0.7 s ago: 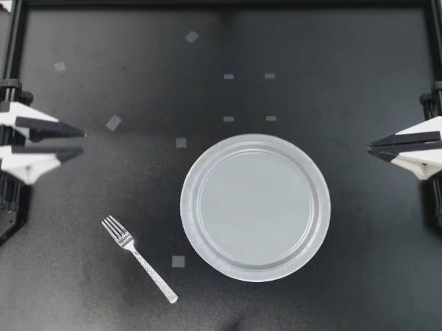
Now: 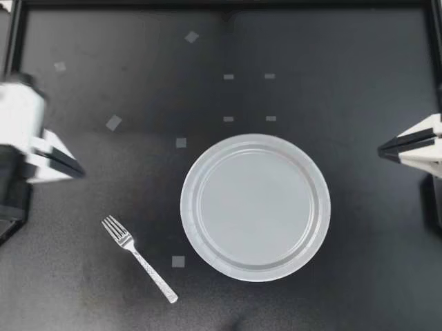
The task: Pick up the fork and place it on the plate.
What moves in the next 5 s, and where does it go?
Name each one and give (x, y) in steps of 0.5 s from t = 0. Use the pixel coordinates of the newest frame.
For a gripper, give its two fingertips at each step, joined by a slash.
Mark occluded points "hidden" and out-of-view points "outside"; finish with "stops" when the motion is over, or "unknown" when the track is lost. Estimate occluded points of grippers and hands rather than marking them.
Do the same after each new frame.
silver fork: (139, 258) (139, 258) (139, 258) (139, 258) (139, 258) (148, 248) (173, 222) (197, 197) (217, 178) (232, 169) (245, 163)
left gripper: (85, 172)/(83, 176) (119, 215)/(110, 225) (142, 243)/(126, 256) (143, 246)/(125, 259) (140, 249)/(129, 257) (147, 242)/(143, 246) (171, 220)/(169, 225) (196, 199)/(194, 204) (217, 182)/(216, 188) (233, 172)/(232, 178) (246, 164)/(245, 171)
right gripper: (378, 148)/(378, 153) (375, 147)/(375, 168) (374, 147)/(374, 177) (375, 148)/(376, 177) (376, 148)/(377, 177) (373, 143)/(374, 174) (366, 132)/(366, 166) (358, 122)/(358, 159) (339, 112)/(339, 148) (303, 105)/(304, 133) (273, 101)/(273, 123)

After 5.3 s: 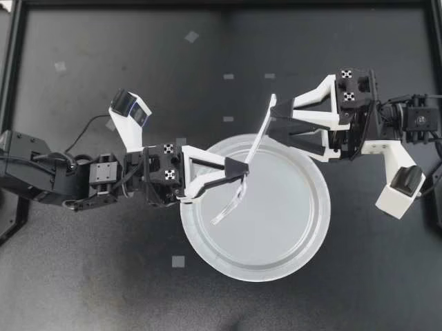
silver fork: (247, 164) (253, 175) (247, 174) (266, 158) (304, 158) (341, 182) (343, 187) (344, 188) stops
left gripper: (249, 165)/(247, 172) (256, 177)/(256, 182) (249, 175)/(249, 181) (207, 170)/(210, 188) (170, 167)/(171, 197) (181, 186)/(177, 226) (197, 198)/(190, 242) (195, 198)/(187, 243) (193, 198)/(185, 244) (175, 175)/(169, 224) (171, 179)/(165, 226)
right gripper: (270, 110)/(267, 131) (262, 119)/(262, 130) (260, 121)/(262, 130) (289, 114)/(289, 124) (336, 134)/(336, 141) (373, 170)/(375, 177) (361, 169)/(362, 181) (333, 147)/(332, 170) (304, 126)/(303, 159) (265, 142)/(262, 174) (293, 146)/(291, 179)

